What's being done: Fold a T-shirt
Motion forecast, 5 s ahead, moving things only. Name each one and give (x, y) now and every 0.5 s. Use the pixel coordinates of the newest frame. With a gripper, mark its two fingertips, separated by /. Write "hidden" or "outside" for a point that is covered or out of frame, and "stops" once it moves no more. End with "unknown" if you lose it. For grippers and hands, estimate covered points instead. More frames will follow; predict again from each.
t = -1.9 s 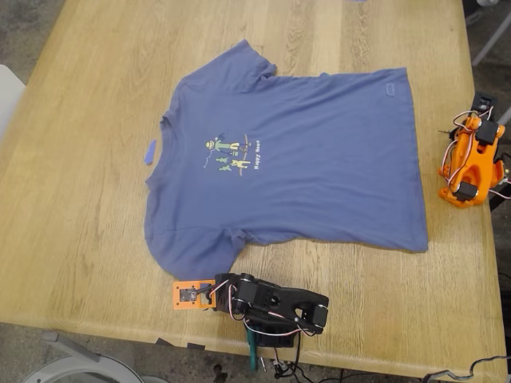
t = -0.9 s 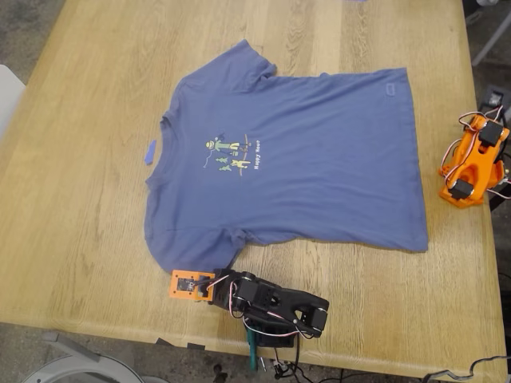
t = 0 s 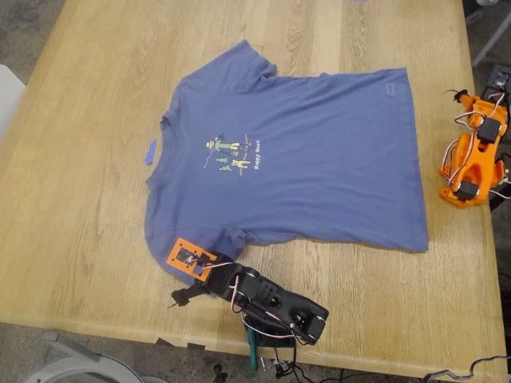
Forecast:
left gripper: (174, 297)/(196, 274) (168, 280)/(198, 258) (167, 251)/(201, 233) (167, 224)/(198, 208) (160, 198)/(191, 185) (148, 196)/(177, 184) (142, 206)/(170, 193) (149, 199)/(177, 189) (150, 192)/(177, 186) (152, 185)/(176, 181) (161, 182)/(175, 180)
right gripper: (456, 95)/(475, 94) (437, 97)/(463, 88) (425, 101)/(449, 82) (406, 129)/(413, 102) (374, 162)/(371, 135) (339, 172)/(337, 147) (322, 173)/(321, 150) (319, 175)/(319, 152) (305, 174)/(306, 152) (294, 188)/(294, 166) (302, 189)/(303, 167)

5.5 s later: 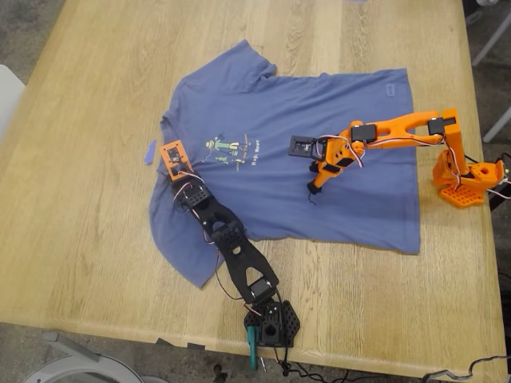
blue T-shirt: (274, 160) (274, 160) (274, 160) (274, 161) (274, 161) (275, 162) (276, 163) (278, 163) (280, 162) (283, 157) (288, 155)
left gripper: (171, 180)/(175, 178) (171, 180)/(175, 178) (171, 180)/(175, 178) (172, 179)/(176, 178) (173, 179)/(177, 177) (180, 179)/(184, 178) (188, 180)/(192, 178) (199, 176)/(203, 175) (215, 171)/(219, 169) (222, 169)/(226, 168) (240, 168)/(244, 167)
right gripper: (310, 190)/(311, 168) (307, 190)/(309, 168) (305, 191)/(308, 169) (302, 194)/(305, 172) (298, 199)/(302, 176) (295, 201)/(300, 178) (292, 199)/(295, 186) (289, 197)/(291, 191) (287, 193)/(288, 188) (299, 172)/(299, 168) (311, 166)/(310, 161)

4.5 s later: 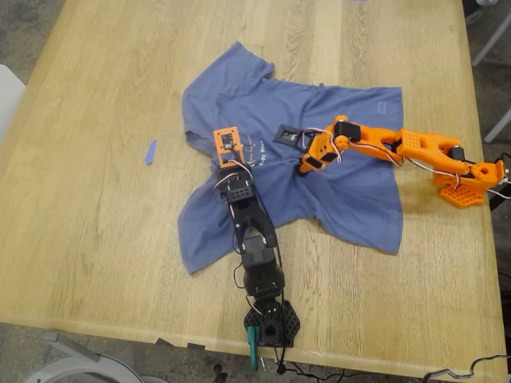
blue T-shirt: (283, 157) (288, 155) (294, 154) (302, 154) (313, 152) (322, 150) (327, 148) stops
left gripper: (222, 169)/(226, 168) (240, 168)/(244, 167) (254, 166)/(258, 166) (285, 162)/(289, 163) (317, 164)/(321, 166) (346, 170)/(350, 173) (364, 176)/(368, 179) (369, 173)/(373, 176) (370, 177)/(374, 180) stops
right gripper: (299, 172)/(299, 168) (311, 166)/(310, 161) (320, 159)/(319, 155) (318, 153)/(316, 149) (322, 141)/(320, 137) (325, 130)/(323, 126) stops

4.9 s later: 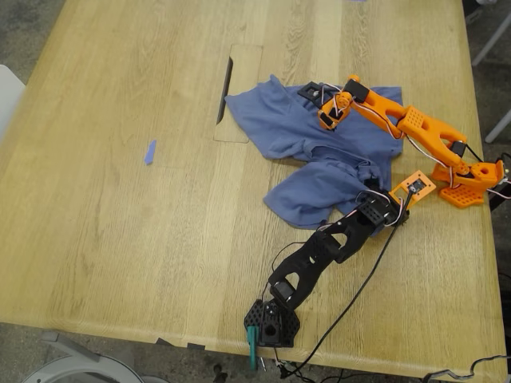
blue T-shirt: (326, 148) (326, 146) (325, 146) (323, 145) (318, 144) (309, 142) (306, 139) (309, 133) (310, 131) (309, 129) (323, 123)
left gripper: (370, 180)/(374, 181) (371, 172)/(376, 173) (369, 166)/(374, 167) (362, 164)/(366, 164) (346, 159)/(351, 160) (326, 151)/(331, 152) (306, 140)/(311, 140) (290, 125)/(295, 126) (286, 114)/(292, 116) (284, 108)/(291, 112) (287, 101)/(297, 107)
right gripper: (326, 128)/(323, 124) (325, 128)/(323, 124) (324, 127)/(322, 123) (324, 127)/(321, 123) (321, 123)/(319, 119) (318, 117)/(316, 113) (318, 106)/(317, 101) (323, 91)/(322, 86) (334, 77)/(333, 71) (348, 66)/(348, 60) (366, 48)/(367, 41)

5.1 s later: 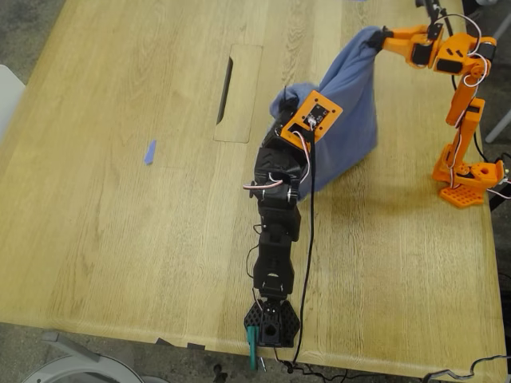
blue T-shirt: (327, 122) (336, 113) (356, 101) (373, 100) (389, 116) (401, 134) (396, 148) (375, 155) (357, 162) (340, 168) (327, 172)
left gripper: (288, 99)/(299, 105) (302, 94)/(313, 107) (328, 95)/(343, 113) (352, 97)/(368, 119) (367, 123)/(382, 150) (379, 154)/(391, 184) (376, 173)/(387, 201) (352, 165)/(363, 185) (312, 165)/(321, 176) (281, 166)/(289, 171) (264, 168)/(271, 171)
right gripper: (370, 43)/(371, 37) (388, 32)/(390, 25) (415, 19)/(418, 12) (441, 9)/(444, 2) (455, 24)/(459, 16) (463, 43)/(467, 35) (457, 59)/(461, 50) (442, 67)/(445, 58) (414, 81)/(416, 73) (384, 91)/(385, 84) (351, 94)/(352, 88)

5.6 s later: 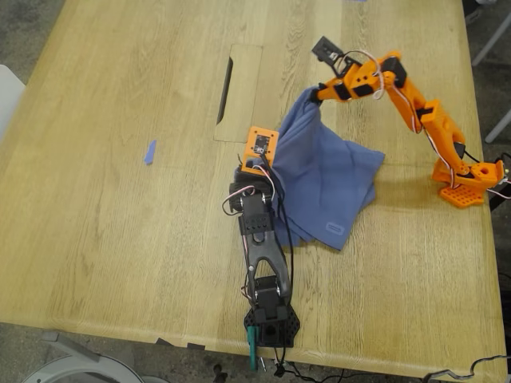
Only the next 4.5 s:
blue T-shirt: (311, 176) (307, 172) (303, 167) (298, 160) (293, 150) (291, 149) (295, 151) (303, 155) (309, 160) (315, 165)
left gripper: (244, 169)/(250, 171) (233, 161)/(240, 161) (223, 152)/(229, 152) (215, 139)/(222, 139) (210, 124)/(217, 124) (212, 127)/(218, 127) (222, 136)/(229, 136) (239, 150)/(245, 150) (260, 154)/(266, 154) (283, 156)/(288, 156)
right gripper: (311, 98)/(311, 93) (301, 96)/(301, 91) (290, 94)/(291, 89) (285, 88)/(286, 83) (283, 78)/(284, 73) (291, 75)/(292, 71) (310, 78)/(310, 73) (336, 83)/(334, 79) (351, 98)/(349, 93) (363, 114)/(360, 110)

